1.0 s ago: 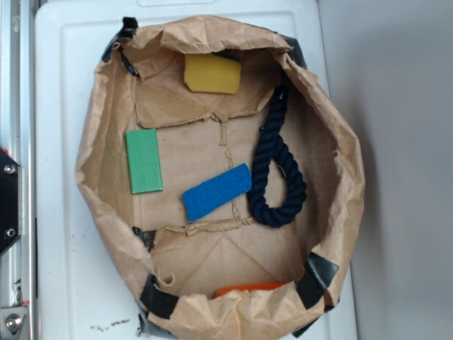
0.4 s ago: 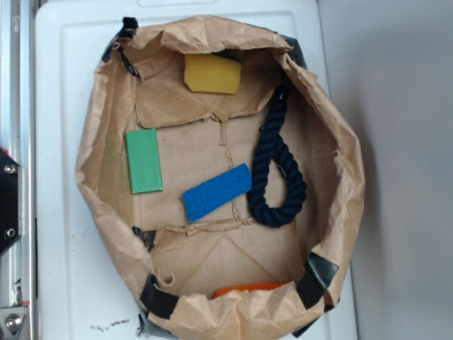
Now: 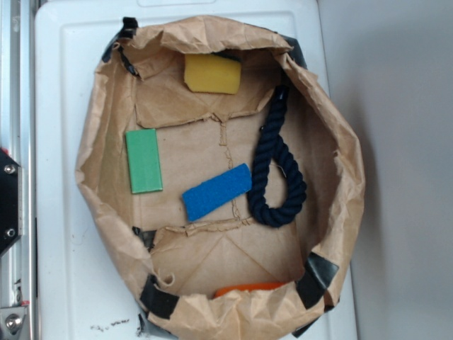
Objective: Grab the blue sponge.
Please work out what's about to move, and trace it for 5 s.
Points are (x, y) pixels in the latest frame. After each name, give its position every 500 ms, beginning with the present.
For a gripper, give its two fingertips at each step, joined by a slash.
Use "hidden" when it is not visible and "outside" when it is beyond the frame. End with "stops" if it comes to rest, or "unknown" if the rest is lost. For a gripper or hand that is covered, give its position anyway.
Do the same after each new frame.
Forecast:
blue sponge: (217, 192) (217, 192) (217, 192) (217, 192) (217, 192) (217, 192) (217, 192) (216, 191) (216, 189) (208, 178) (197, 164)
black robot gripper: outside outside (124, 236)/(124, 320) (137, 180)/(141, 265) (183, 152)/(196, 225) (185, 159)/(199, 229) (178, 159)/(193, 228) (187, 167)/(200, 223) (195, 174)/(205, 215) (188, 169)/(197, 201) (173, 157)/(182, 191)

